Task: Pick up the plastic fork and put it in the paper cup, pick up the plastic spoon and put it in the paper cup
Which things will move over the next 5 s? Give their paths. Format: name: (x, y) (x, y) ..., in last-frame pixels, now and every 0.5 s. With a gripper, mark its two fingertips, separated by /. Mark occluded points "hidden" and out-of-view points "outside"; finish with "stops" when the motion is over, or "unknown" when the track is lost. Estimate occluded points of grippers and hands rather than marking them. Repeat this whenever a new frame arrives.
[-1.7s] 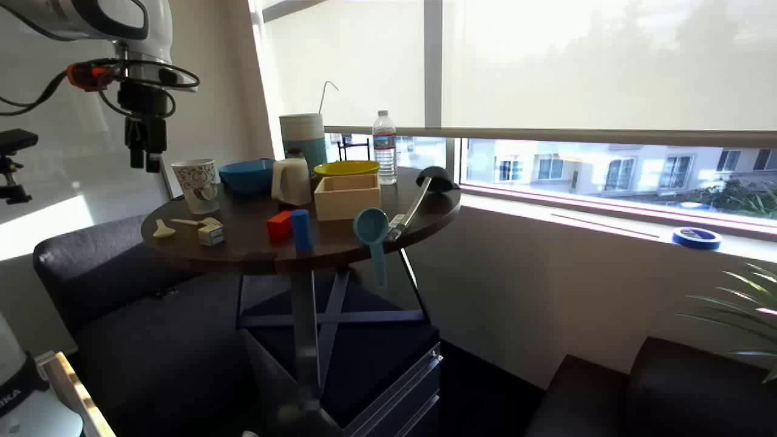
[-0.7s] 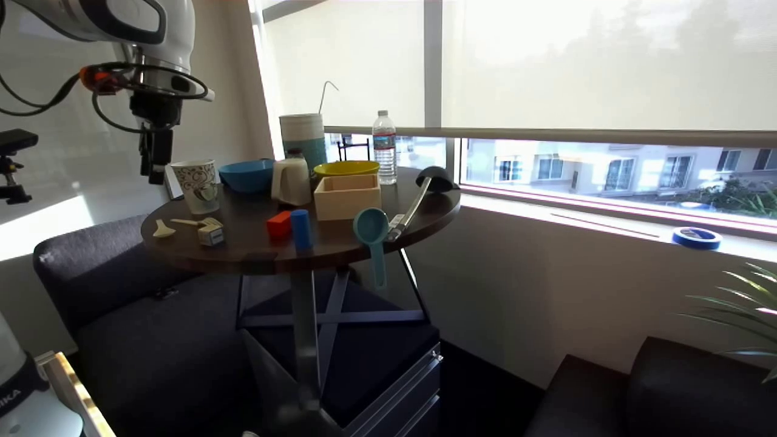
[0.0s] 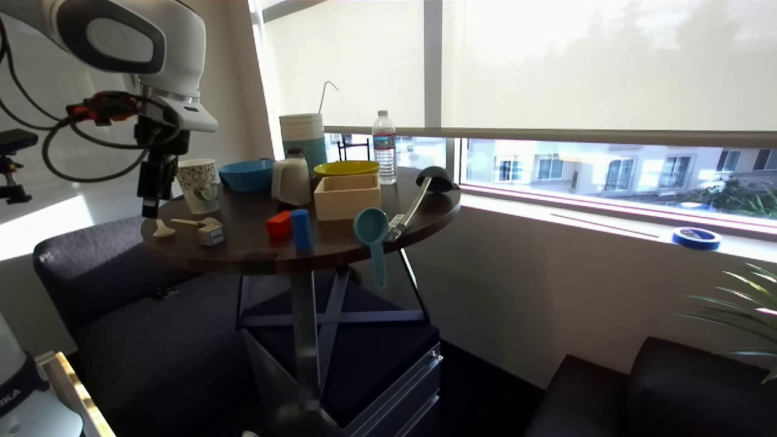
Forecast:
cream plastic fork: (194, 222) (194, 222) (194, 222) (194, 222) (194, 222) (195, 220) (213, 198) (218, 173) (219, 152) (221, 160) (222, 169)
patterned paper cup: (198, 186) (198, 186) (198, 186) (198, 186) (198, 186) (199, 187) (210, 185) stops
gripper: (152, 216)/(165, 200) (174, 216)/(195, 198) (181, 218)/(204, 200) (198, 228)/(221, 211) (208, 231)/(219, 223) (219, 226)/(222, 223) (232, 206)/(232, 206) (241, 176)/(241, 175) (240, 130)/(240, 130) (242, 107)/(242, 107) (241, 114)/(241, 114)

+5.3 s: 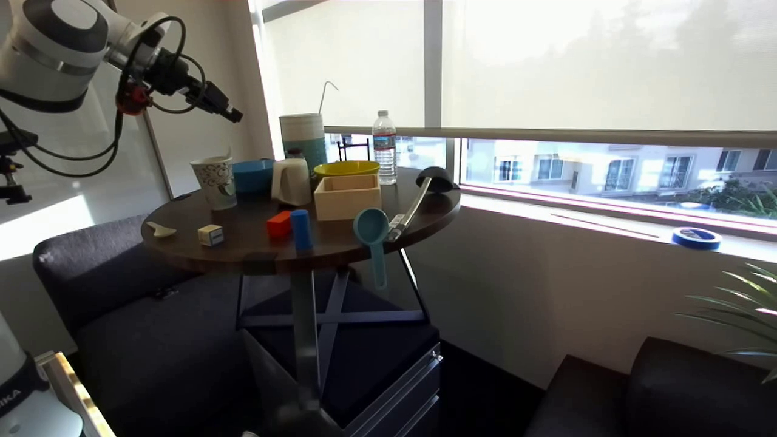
gripper: (239, 117)/(236, 118) (244, 115)/(234, 115) (236, 115)/(236, 111) (197, 161)/(213, 153) (160, 208)/(184, 194) (151, 214)/(178, 199) (130, 223)/(161, 205) (147, 219)/(178, 200) (150, 230)/(181, 212) (149, 235)/(180, 218) (160, 234)/(181, 222)

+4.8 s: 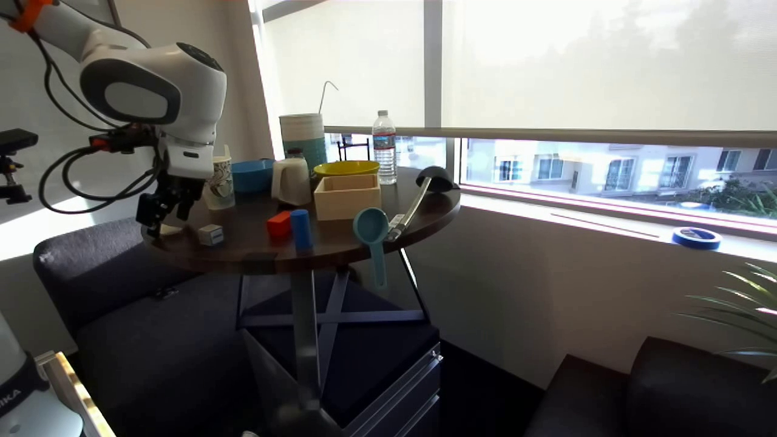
cream plastic spoon: (165, 228) (170, 219) (176, 210) (183, 192) (201, 137) (210, 121) (219, 134) (222, 155) (221, 173) stops
gripper: (155, 235)/(182, 220) (170, 231)/(180, 224) (180, 228)/(186, 223) (190, 193)/(195, 189) (203, 138)/(205, 135) (213, 116)/(212, 114) (223, 135)/(221, 133) (226, 146)/(222, 143) (224, 136)/(217, 129) (198, 114)/(192, 106) (174, 110)/(163, 102)

